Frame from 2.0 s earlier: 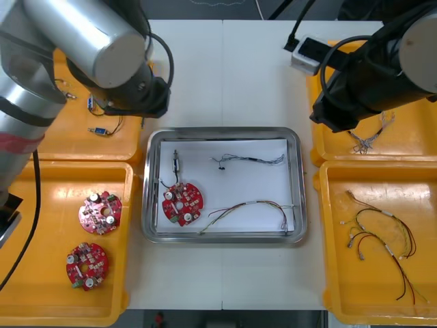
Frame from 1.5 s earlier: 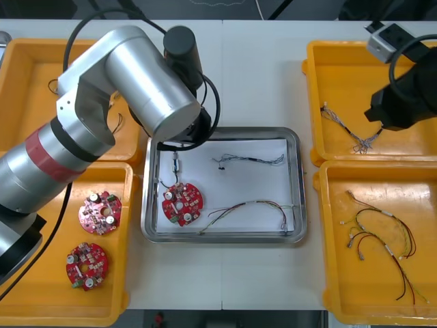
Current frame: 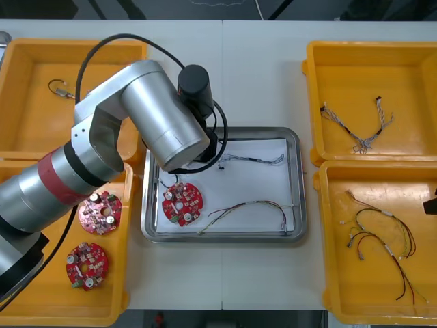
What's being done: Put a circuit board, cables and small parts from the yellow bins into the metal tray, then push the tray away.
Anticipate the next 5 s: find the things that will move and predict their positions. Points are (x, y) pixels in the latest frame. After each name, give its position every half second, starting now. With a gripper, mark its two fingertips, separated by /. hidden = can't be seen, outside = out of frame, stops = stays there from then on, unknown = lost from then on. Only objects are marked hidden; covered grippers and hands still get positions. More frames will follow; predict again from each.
left gripper: (192, 150)/(204, 159) (129, 137)/(141, 146) (66, 124)/(78, 134) (23, 137)/(34, 148) outside outside outside outside outside outside outside
right gripper: outside outside outside outside (332, 207)/(326, 192) (274, 226)/(272, 210) (239, 235)/(239, 219) (231, 243)/(231, 228) (228, 244)/(228, 231) (226, 242)/(226, 234) (225, 236)/(225, 231)

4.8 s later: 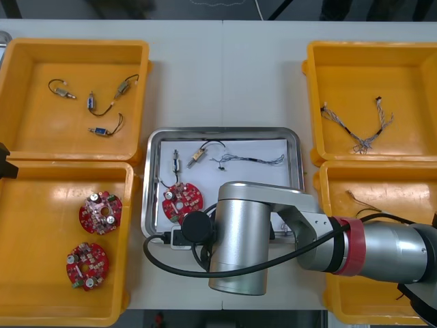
metal tray: (224, 184) (221, 173) (221, 152) (224, 126) (228, 102) (228, 90) (227, 82) (228, 75) stops
small brass-coloured solenoid: (201, 153) (199, 142) (201, 123) (203, 100) hidden hidden hidden hidden hidden hidden hidden
right gripper: (226, 241)/(226, 236) (224, 228)/(224, 223) (223, 204)/(223, 200) (229, 176)/(229, 171) (234, 147)/(234, 142) (230, 135)/(230, 130) (230, 126)/(230, 121) (230, 118)/(230, 113) (228, 116)/(228, 109) (229, 119)/(229, 106) (227, 125)/(227, 110)

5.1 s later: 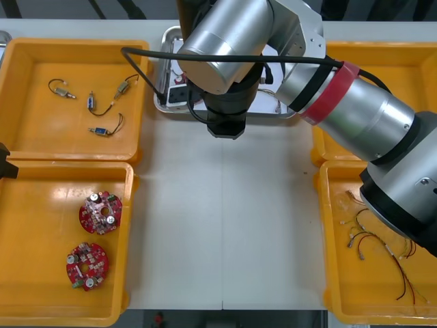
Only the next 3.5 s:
right gripper: (227, 126)/(227, 111) (236, 126)/(234, 111) (289, 145)/(284, 129) (348, 162)/(343, 147) (402, 185)/(397, 170) (434, 209)/(429, 194) outside outside

